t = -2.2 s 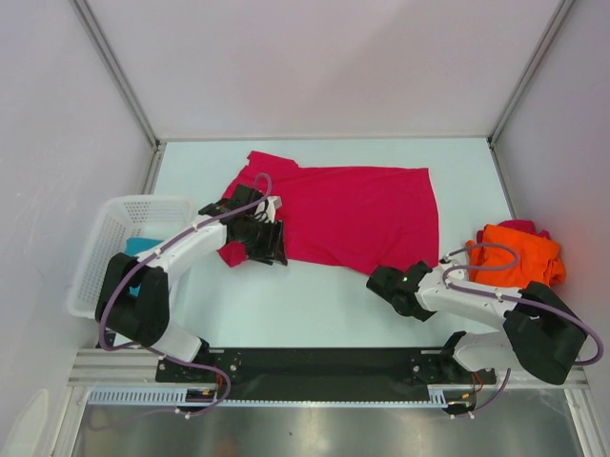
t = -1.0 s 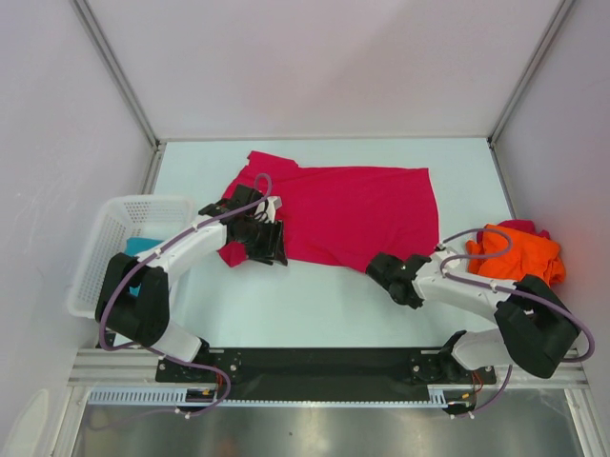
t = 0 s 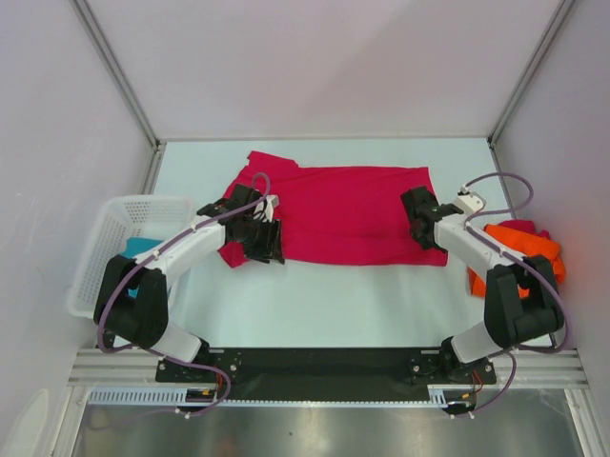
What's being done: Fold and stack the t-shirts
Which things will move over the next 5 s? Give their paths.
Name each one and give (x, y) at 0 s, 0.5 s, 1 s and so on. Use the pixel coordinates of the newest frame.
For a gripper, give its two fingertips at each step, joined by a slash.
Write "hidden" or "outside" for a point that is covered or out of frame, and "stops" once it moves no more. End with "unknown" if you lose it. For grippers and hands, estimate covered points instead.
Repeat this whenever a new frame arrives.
robot's left gripper: (270, 261)/(283, 261) (264, 259)/(277, 259) (250, 257)/(265, 257) (220, 255)/(236, 254) (228, 259)/(241, 257) (245, 257)/(246, 257) (231, 250)/(231, 250) (215, 257)/(215, 257) (209, 260)/(214, 259) (212, 260)/(229, 255) (248, 241)/(264, 245)
robot's right gripper: (449, 239)/(449, 239) (441, 226)/(441, 226) (435, 223)/(448, 231) (437, 220)/(450, 231) (435, 224)/(449, 234) (433, 225)/(447, 235) (433, 226)/(448, 235) (432, 227)/(448, 237) (434, 230)/(451, 239) stops

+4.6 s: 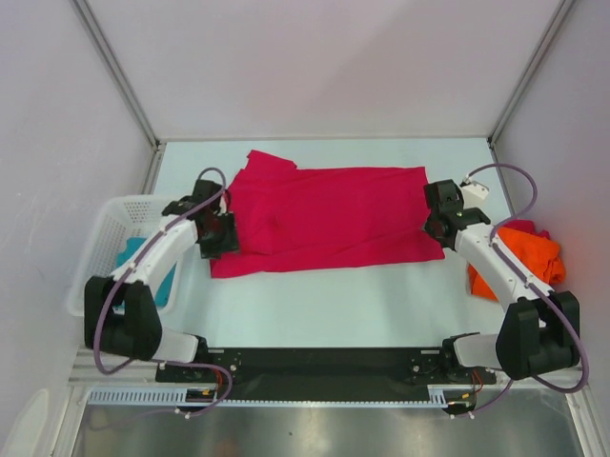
robot's left gripper: (221, 257)/(238, 253) (248, 241)/(264, 246) (259, 246)/(274, 255) (259, 247)/(272, 256) (264, 249)/(264, 249) (264, 230)/(264, 230) (237, 215)/(237, 215) (220, 208)/(243, 212) (246, 172)/(269, 162) (250, 177)/(267, 160) (235, 204)/(265, 197)
robot's right gripper: (437, 230)/(454, 240) (438, 228)/(456, 239) (438, 231)/(456, 242) (438, 231)/(456, 242) (439, 232)/(456, 243) (440, 234)/(457, 245) (442, 234)/(460, 245) (441, 234)/(463, 246) (407, 195)/(427, 209) (406, 175)/(413, 192) (392, 199)/(412, 212)

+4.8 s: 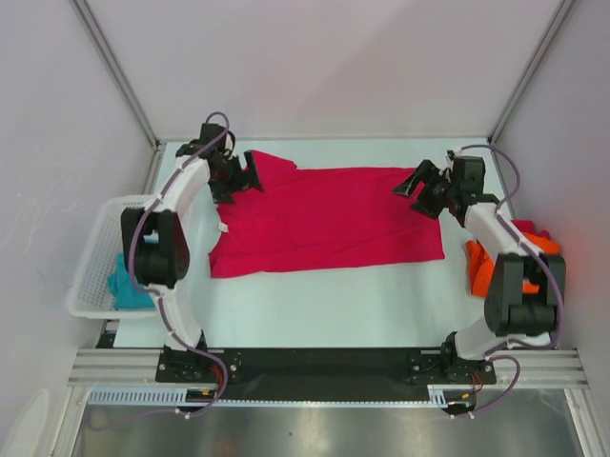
crimson t-shirt: (327, 216) (327, 216) (327, 216) (327, 216) (327, 216) (327, 216) (327, 217) (329, 218) (331, 224) (331, 232) (330, 237)
robot's left gripper: (236, 202)/(263, 191) (216, 239)/(248, 241) (217, 260)/(249, 261) (218, 263)/(250, 263) (214, 271)/(246, 272) (216, 276)/(246, 277) (218, 280)/(245, 280) (226, 276)/(226, 276) (221, 274)/(221, 274) (217, 276)/(217, 276) (206, 281)/(227, 277)
robot's right gripper: (394, 191)/(411, 205) (406, 248)/(430, 264) (428, 255)/(455, 273) (432, 249)/(459, 266) (429, 239)/(455, 255) (427, 238)/(451, 254) (426, 238)/(446, 251) (432, 248)/(432, 248) (442, 252)/(442, 252) (447, 262)/(447, 262) (442, 260)/(455, 269)

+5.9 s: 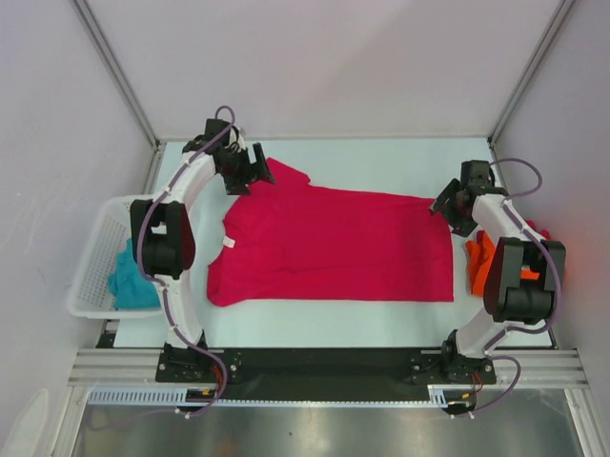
crimson t-shirt: (328, 242) (328, 242) (328, 242) (328, 242) (328, 242) (328, 241) (328, 244) (329, 247) (329, 253) (330, 259) (330, 262)
robot's left gripper: (250, 192)/(274, 182) (243, 164)/(259, 148) (260, 171)/(272, 154) (279, 164)/(287, 152) (283, 170)/(283, 170) (284, 156)/(284, 156) (277, 171)/(277, 171) (250, 171)/(250, 171) (246, 201)/(246, 201) (240, 220)/(240, 220) (230, 235)/(248, 225)
robot's right gripper: (434, 214)/(454, 230) (433, 198)/(450, 214) (433, 194)/(450, 209) (436, 201)/(439, 203) (434, 200)/(434, 200) (433, 187)/(433, 187) (436, 195)/(436, 195) (442, 215)/(442, 215) (452, 226)/(452, 226) (458, 236)/(458, 236) (445, 242)/(461, 253)

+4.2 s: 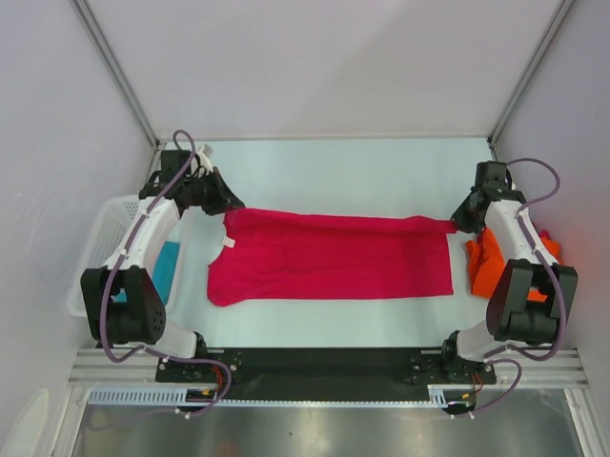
robot's left gripper: (243, 205)/(243, 205) (236, 229)/(244, 226) (231, 235)/(250, 226) (245, 251)/(263, 241) (252, 240)/(269, 231) (260, 229)/(276, 220) (264, 237)/(280, 228) (267, 244)/(283, 236) (276, 241)/(276, 241) (273, 271)/(274, 271) (256, 292)/(275, 287)
robot's right gripper: (458, 227)/(458, 227) (455, 239)/(458, 242) (445, 242)/(460, 254) (438, 232)/(455, 243) (420, 235)/(438, 245) (411, 239)/(429, 248) (409, 239)/(427, 249) (407, 243)/(425, 252) (407, 243)/(424, 252) (406, 244)/(423, 253) (403, 247)/(421, 255)

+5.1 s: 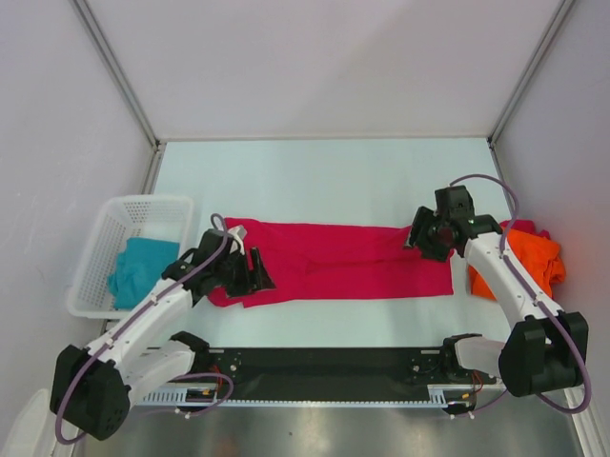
robot's left gripper: (254, 291)/(274, 286) (239, 278)/(263, 271) (241, 278)/(263, 272) (249, 271)/(254, 269) (249, 271)/(249, 271) (224, 258)/(224, 258) (219, 263)/(231, 258) (208, 259)/(232, 247) (211, 278)/(239, 263) (220, 294)/(245, 276) (230, 286)/(233, 285)
robot's right gripper: (403, 247)/(421, 255) (406, 248)/(424, 256) (411, 248)/(429, 255) (410, 247)/(429, 255) (411, 247)/(430, 255) (412, 248)/(432, 256) (417, 251)/(438, 260) (403, 246)/(424, 254) (362, 250)/(381, 255) (362, 238)/(382, 242) (360, 234)/(379, 238)

